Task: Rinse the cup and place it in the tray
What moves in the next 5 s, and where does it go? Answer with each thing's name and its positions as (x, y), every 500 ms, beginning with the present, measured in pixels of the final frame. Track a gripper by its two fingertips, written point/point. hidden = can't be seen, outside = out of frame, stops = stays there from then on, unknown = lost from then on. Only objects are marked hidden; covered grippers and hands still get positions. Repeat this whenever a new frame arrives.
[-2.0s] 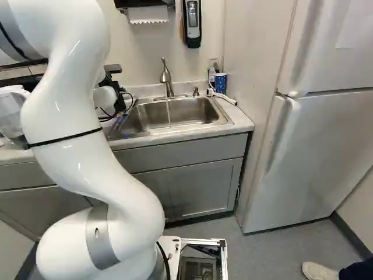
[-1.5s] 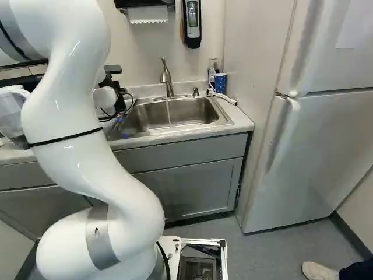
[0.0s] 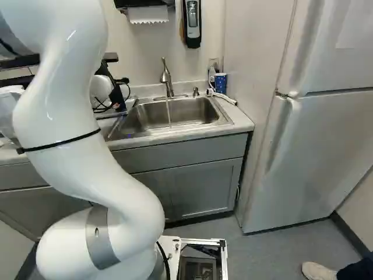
robot gripper: (100, 86)/(126, 83) (98, 82)/(125, 79) (98, 78)/(125, 75) (100, 73)/(128, 70) (105, 67)/(133, 65) (112, 61)/(139, 58) (118, 54)/(146, 52) (125, 47)/(152, 44) (131, 46)/(158, 44) (133, 48)/(161, 46) (136, 51)/(162, 49)

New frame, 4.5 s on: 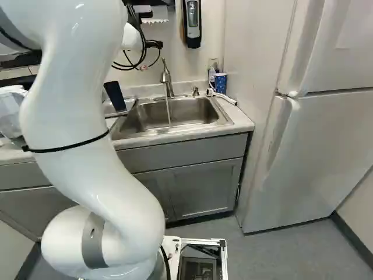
robot gripper: (133, 48)/(161, 46) (136, 51)/(162, 49) (138, 54)/(164, 52) (138, 55)/(164, 53) (138, 56)/(164, 54) (137, 57)/(164, 55) (136, 57)/(163, 56) (136, 58)/(163, 57) (135, 59)/(163, 58) stops

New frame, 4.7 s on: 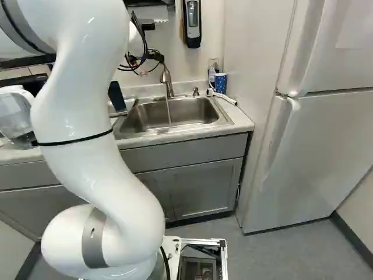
robot gripper: (135, 61)/(163, 60) (137, 62)/(165, 61) (139, 63)/(167, 62) (142, 64)/(170, 64) (145, 67)/(173, 67) (146, 75)/(174, 74) (147, 84)/(176, 83) (149, 93)/(177, 92) (149, 96)/(177, 95) (148, 92)/(177, 91) (148, 82)/(177, 81)

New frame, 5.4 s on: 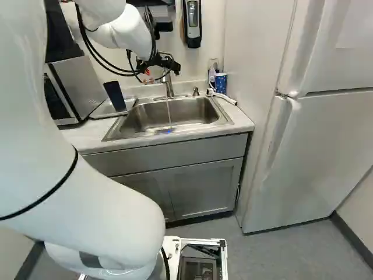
robot gripper: (148, 74)/(177, 73) (149, 62)/(177, 62) (147, 55)/(175, 54) (144, 50)/(171, 49) (140, 50)/(167, 48) (136, 52)/(163, 50) (136, 55)/(163, 53) (136, 58)/(163, 56) (136, 60)/(163, 59) (135, 62)/(163, 61) (135, 63)/(163, 62)

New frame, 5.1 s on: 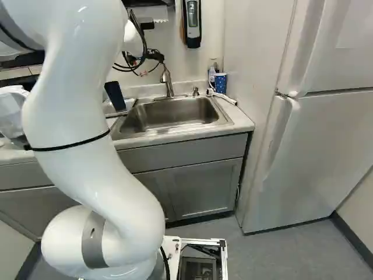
dark blue cup: (115, 96) (115, 96) (115, 96) (115, 96) (115, 96) (115, 96) (115, 96) (115, 96) (115, 96) (118, 95) (129, 92)
metal faucet handle: (164, 66) (164, 66) (164, 66) (164, 66) (164, 66) (164, 66) (164, 66) (164, 66) (164, 66) (167, 66) (175, 65)
robot gripper: (135, 63)/(163, 62) (138, 63)/(166, 62) (142, 66)/(170, 65) (143, 76)/(172, 75) (144, 88)/(173, 87) (145, 96)/(173, 94) stops

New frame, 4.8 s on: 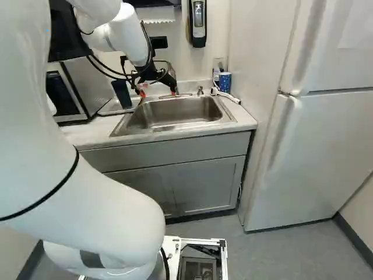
dark blue cup: (122, 94) (138, 90) (147, 87) (151, 85) (156, 84) (159, 82) stops
metal faucet handle: (170, 65) (183, 64) (190, 63) (192, 62) (195, 61) (197, 61) stops
robot gripper: (145, 97)/(173, 96) (145, 97)/(173, 96) (145, 97)/(173, 96) (145, 97)/(173, 96) (145, 97)/(173, 96) (145, 97)/(173, 96) (145, 97)/(173, 96) (145, 97)/(173, 96) (146, 99)/(174, 98) (146, 103)/(175, 102) (149, 109)/(177, 108)

